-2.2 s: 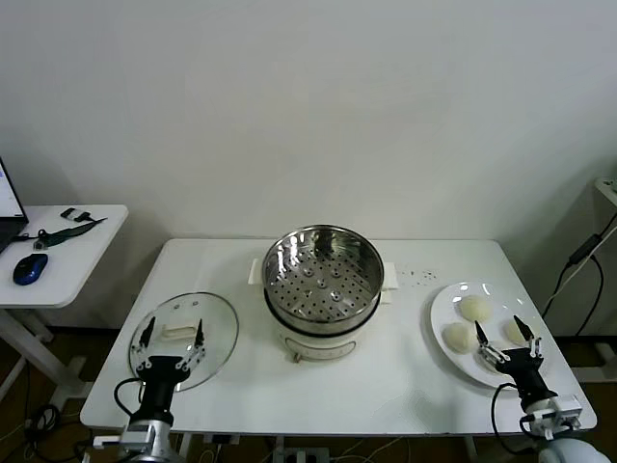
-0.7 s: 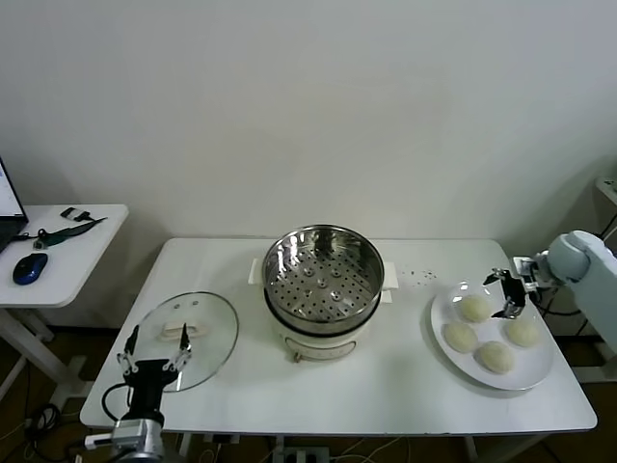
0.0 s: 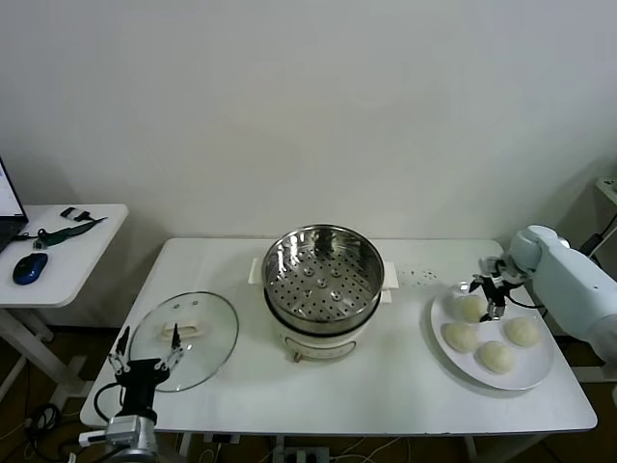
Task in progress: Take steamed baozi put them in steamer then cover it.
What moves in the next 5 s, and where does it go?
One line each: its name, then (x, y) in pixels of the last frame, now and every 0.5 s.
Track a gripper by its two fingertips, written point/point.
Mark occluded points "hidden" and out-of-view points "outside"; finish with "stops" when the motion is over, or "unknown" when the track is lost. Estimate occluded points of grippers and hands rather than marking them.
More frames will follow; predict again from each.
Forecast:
white baozi: (474, 308) (472, 308) (472, 294) (427, 237) (360, 228) (328, 243) (324, 258) stops
robot's left gripper: (128, 325)/(175, 323) (126, 328)/(172, 325) (125, 327)/(172, 325) (127, 331)/(174, 329) (127, 332)/(174, 330) (125, 333)/(173, 331) stops
robot's right gripper: (472, 296)/(482, 326) (474, 299)/(483, 324) (456, 265)/(470, 289) (391, 214)/(414, 233) (321, 226)/(350, 234) (312, 252)/(342, 254) (309, 260)/(342, 261) (318, 241)/(353, 245) (382, 219)/(407, 247) (449, 275)/(463, 308) (463, 318)/(475, 351)

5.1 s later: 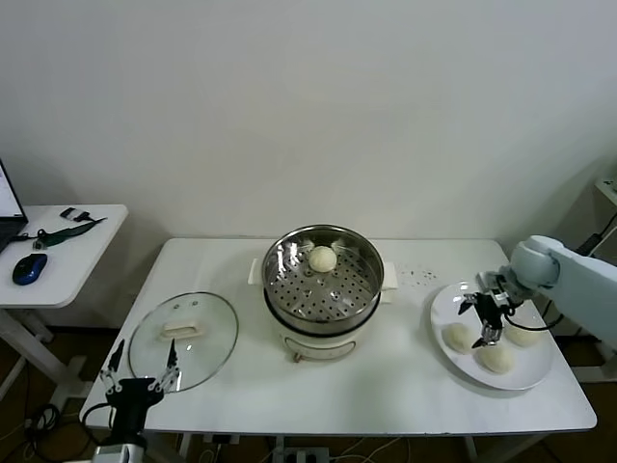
white baozi: (461, 337) (461, 336) (461, 336) (453, 299) (419, 239) (339, 222) (304, 255) (299, 275) (299, 287) stops
robot's left gripper: (124, 339)/(173, 338) (123, 342)/(172, 341) (124, 342)/(173, 341) (125, 343)/(174, 342) (135, 337)/(184, 337) (139, 336)/(188, 337) (136, 335)/(185, 337) (137, 335)/(186, 337) (138, 333)/(186, 335) (134, 335)/(183, 337) (133, 338)/(182, 339)
robot's right gripper: (463, 318)/(475, 352) (462, 325)/(472, 358) (458, 325)/(467, 354) (455, 290)/(462, 317) (397, 210)/(403, 238) (319, 216)/(325, 244) (300, 256)/(305, 283) (301, 272)/(306, 301) (313, 259)/(320, 292) (381, 247)/(392, 282) (457, 300)/(471, 336)

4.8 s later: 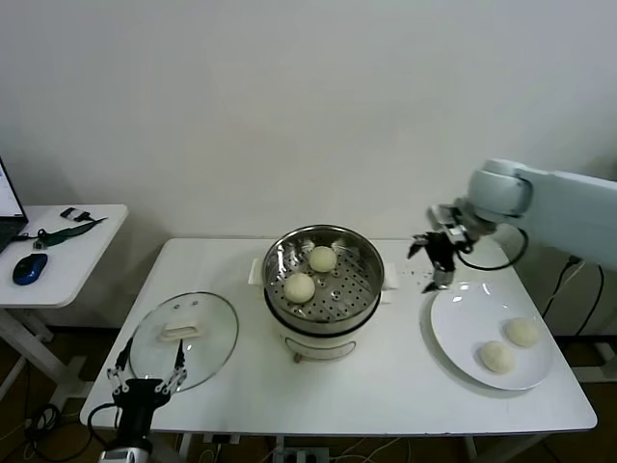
white baozi: (496, 357) (496, 357) (496, 357) (496, 357) (491, 329) (459, 275) (389, 247) (343, 269) (338, 283) (334, 296) (331, 305)
robot's left gripper: (132, 337)/(181, 338) (133, 339)/(182, 340) (128, 339)/(178, 340) (130, 340)/(180, 341) (132, 343)/(181, 345) (134, 347)/(184, 349) (133, 355)/(182, 357) stops
robot's right gripper: (433, 275)/(446, 311) (483, 326)/(497, 363) (497, 339)/(512, 375) (491, 344)/(506, 376) (487, 326)/(504, 355) (436, 246)/(464, 265) (353, 245)/(386, 250) (320, 293)/(353, 289) (317, 310)/(352, 304) (318, 287)/(355, 285) (368, 232)/(396, 257)

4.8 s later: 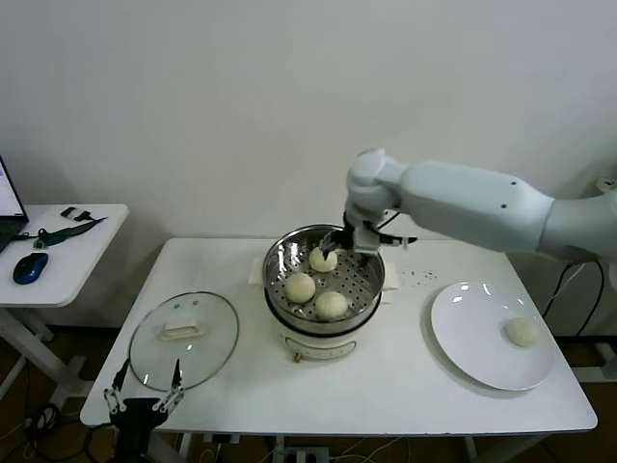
white baozi: (523, 332) (523, 332) (523, 332) (522, 332) (521, 331) (519, 325) (500, 294) (444, 242) (410, 254) (377, 265) (349, 274)
robot's left gripper: (128, 357)/(178, 357) (131, 352)/(181, 353) (134, 351)/(184, 352) (130, 356)/(180, 358) (132, 359)/(181, 360) (131, 360)/(180, 361) (134, 358)/(183, 360) (139, 352)/(188, 355) (145, 349)/(194, 352) stops
robot's right gripper: (338, 248)/(373, 260) (435, 246)/(453, 278) (504, 297)/(516, 331) (524, 315)/(537, 348) (522, 318)/(535, 350) (520, 316)/(531, 344) (496, 278)/(504, 305) (426, 219)/(432, 246) (369, 229)/(374, 256) (352, 252)/(357, 278) (351, 261)/(358, 291)

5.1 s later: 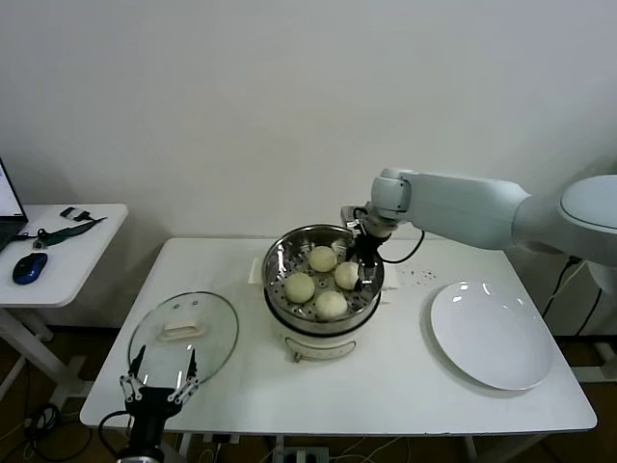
glass lid with white handle: (184, 341) (184, 341) (184, 341) (184, 341) (184, 341) (184, 341) (184, 341) (184, 341) (182, 340) (169, 330) (155, 302)
robot's left gripper: (145, 345)/(194, 348) (146, 342)/(194, 346) (141, 339)/(190, 343) (136, 327)/(185, 333) (141, 310)/(178, 329) (165, 310)/(176, 336) (177, 306)/(184, 331) (175, 295)/(182, 319) (175, 298)/(179, 310) (170, 295)/(171, 297) (143, 268)/(144, 271)
robot's right gripper: (350, 260)/(358, 291) (354, 236)/(360, 267) (366, 198)/(358, 232) (407, 201)/(382, 226) (451, 235)/(419, 248) (484, 276)/(449, 284) (493, 293)/(457, 300) (492, 302)/(457, 310) (490, 305)/(455, 314) (494, 304)/(459, 313) (498, 299)/(463, 308)

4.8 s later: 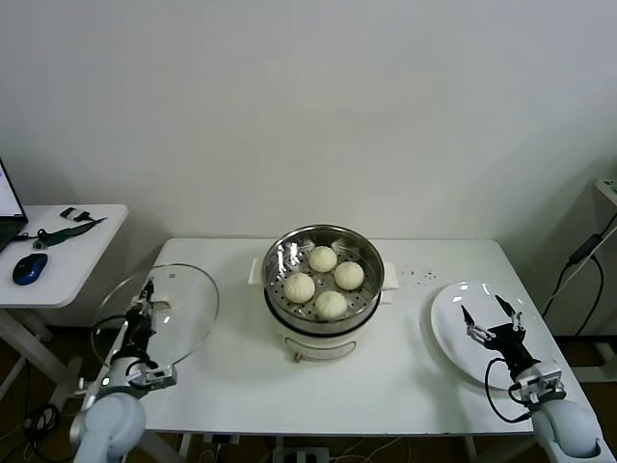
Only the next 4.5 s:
glass lid with white handle: (155, 318) (154, 279) (235, 266) (305, 257) (325, 266) (323, 273) stops
robot's left gripper: (153, 282)/(154, 284) (152, 237)/(153, 240) (239, 211)/(240, 214) (306, 214)/(306, 217) (322, 223)/(322, 226) (321, 231)/(322, 234) (321, 235)/(321, 238) (321, 236)/(321, 238) (319, 232)/(320, 243) (307, 229)/(310, 258)
robot's right gripper: (497, 301)/(462, 311) (496, 296)/(462, 306) (499, 293)/(464, 303) (509, 297)/(474, 306) stops

